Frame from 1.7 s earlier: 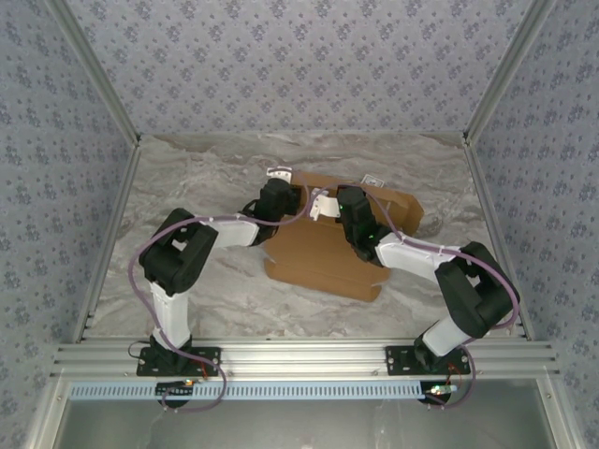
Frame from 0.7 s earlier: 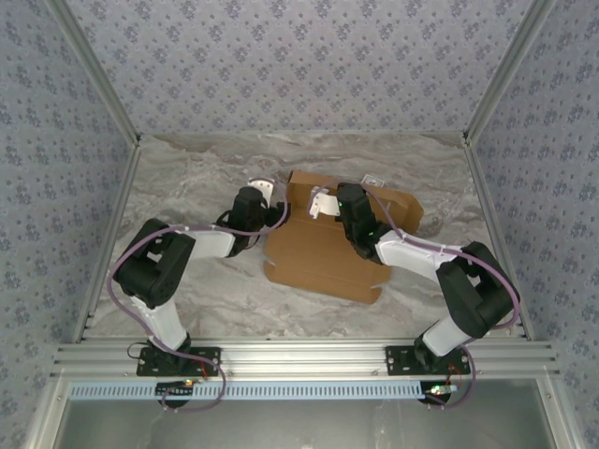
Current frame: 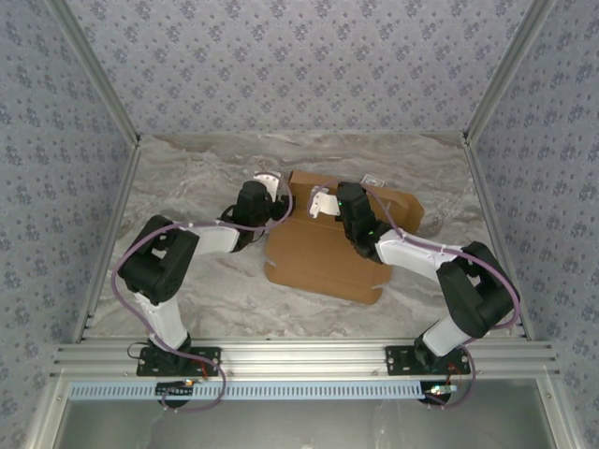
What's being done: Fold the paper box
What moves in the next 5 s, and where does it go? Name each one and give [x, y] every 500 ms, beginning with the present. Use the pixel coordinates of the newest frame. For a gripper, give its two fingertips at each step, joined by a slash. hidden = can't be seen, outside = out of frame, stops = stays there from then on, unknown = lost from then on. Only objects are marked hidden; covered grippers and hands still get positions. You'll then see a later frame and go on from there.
brown cardboard box: [335, 235] [335, 235] [329, 235] [320, 234] [314, 234] stops
robot's left gripper: [277, 192]/[292, 196] [289, 186]/[295, 188] [289, 186]/[290, 187] [274, 190]/[276, 190] [258, 192]/[260, 192] [258, 192]/[259, 192] [258, 191]/[259, 191] [258, 192]/[259, 192] stops
robot's right gripper: [345, 185]/[345, 185] [345, 185]/[345, 185] [343, 189]/[344, 184] [335, 206]/[343, 188] [345, 199]/[373, 182] [347, 179]/[374, 181] [341, 179]/[363, 187] [344, 181]/[354, 188] [345, 181]/[354, 187] [354, 185]/[374, 195] [349, 229]/[374, 233]

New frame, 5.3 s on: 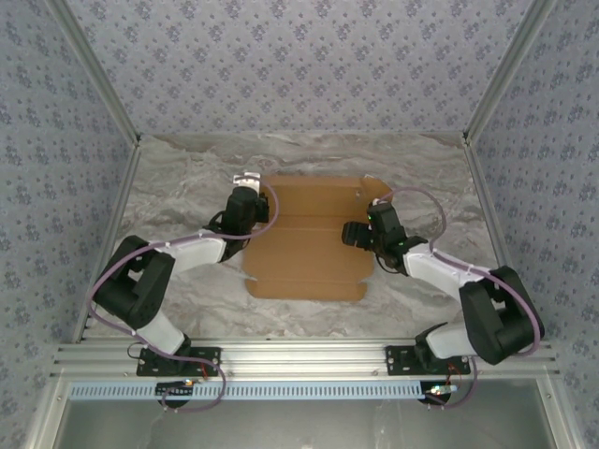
robot's right gripper: [349, 230]/[375, 234] [350, 224]/[375, 230] [350, 217]/[370, 219] [347, 218]/[361, 219] [350, 216]/[366, 216] [346, 220]/[358, 220] [341, 224]/[351, 223] [355, 221]/[370, 220] [404, 197]/[421, 200] [386, 202]/[399, 205] [367, 209]/[378, 208]

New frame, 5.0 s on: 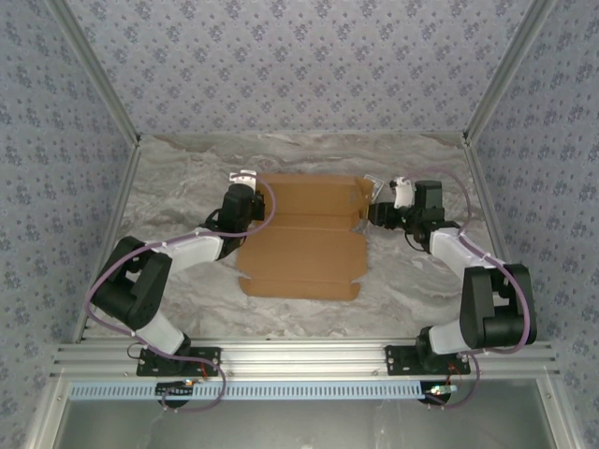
robot's right gripper: [368, 209]/[379, 209] [360, 207]/[370, 203] [350, 201]/[361, 196] [344, 199]/[355, 193] [346, 191]/[355, 187] [348, 189]/[355, 189] [352, 187]/[358, 187] [351, 189]/[361, 189] [339, 200]/[365, 197] [342, 192]/[373, 187] [353, 177]/[373, 179]

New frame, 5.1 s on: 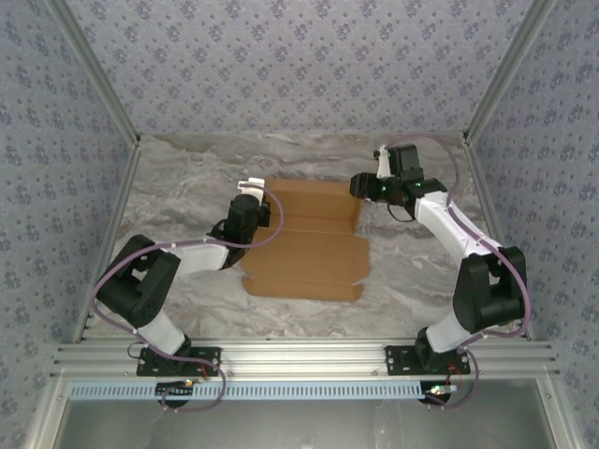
brown cardboard box: [306, 240] [305, 241] [302, 241] [295, 242] [278, 252] [271, 257] [279, 248] [283, 241] [286, 236] [293, 230] [305, 221]
robot's left gripper: [257, 195]/[259, 195] [257, 196]/[258, 196] [255, 196]/[257, 196] [246, 190]/[247, 190] [245, 196]/[246, 197] [251, 210]/[252, 211] [256, 197]/[269, 205] [253, 162]/[272, 171] [212, 135]/[235, 139] [166, 181]/[191, 175] [185, 209]/[205, 201]
robot's right gripper: [353, 186]/[371, 188] [352, 189]/[365, 191] [357, 185]/[380, 184] [348, 197]/[373, 189] [339, 183]/[364, 174] [340, 190]/[365, 181] [341, 208]/[365, 200] [320, 212]/[339, 204] [314, 217]/[327, 211] [341, 217]/[353, 216] [345, 231]/[364, 233]

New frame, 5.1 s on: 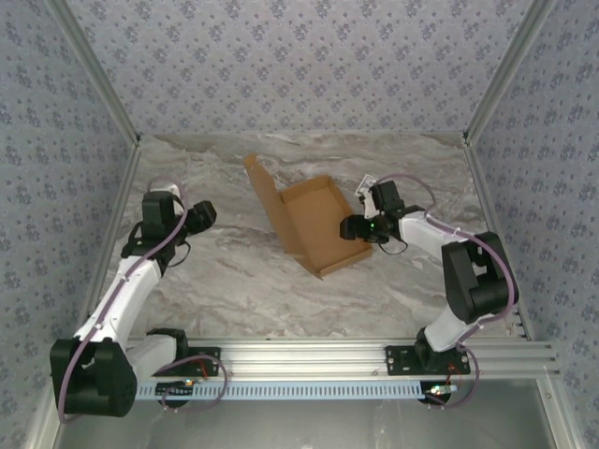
brown cardboard box: [307, 219] [290, 217] [273, 214] [267, 213] [270, 212] [270, 211] [271, 213] [276, 215] stops
robot's left gripper: [189, 216]/[209, 208] [188, 208]/[208, 198] [177, 183]/[201, 174] [211, 182]/[228, 179] [236, 176]/[244, 177] [262, 176]/[264, 177] [265, 176]/[266, 177] [275, 172]/[276, 173] [275, 176]/[276, 178] [276, 172]/[276, 174] [276, 169]/[277, 172]
robot's right gripper: [343, 232]/[362, 235] [309, 247]/[330, 248] [300, 248]/[321, 249] [300, 247]/[321, 248] [294, 245]/[315, 245] [285, 239]/[306, 238] [330, 205]/[352, 196] [341, 201]/[357, 182] [331, 187]/[340, 171] [324, 183]/[327, 178] [329, 182]/[337, 174]

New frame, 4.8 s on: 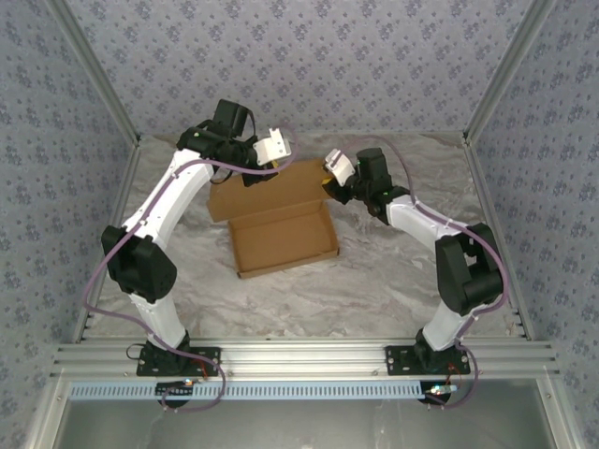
brown cardboard box: [278, 216] [279, 215] [279, 208] [284, 198] stops
deck of playing cards: hidden hidden hidden hidden hidden hidden [370, 188] [370, 188] [372, 188] hidden [338, 218]
robot's left gripper: [277, 169]/[277, 172] [276, 169]/[277, 172] [271, 154]/[277, 168] [226, 149]/[246, 165] [219, 179]/[240, 184] [216, 181]/[237, 182] [215, 182]/[236, 183] [215, 187]/[236, 188] [214, 191]/[235, 192] [222, 200]/[242, 200] [223, 222]/[243, 219]
robot's right gripper: [325, 181]/[332, 174] [331, 181]/[335, 177] [332, 180]/[334, 178] [343, 179]/[346, 176] [344, 186]/[361, 174] [376, 180]/[401, 185] [358, 181]/[384, 188] [361, 185]/[382, 192] [365, 185]/[385, 191] [381, 197]/[400, 203] [342, 223]/[362, 220]

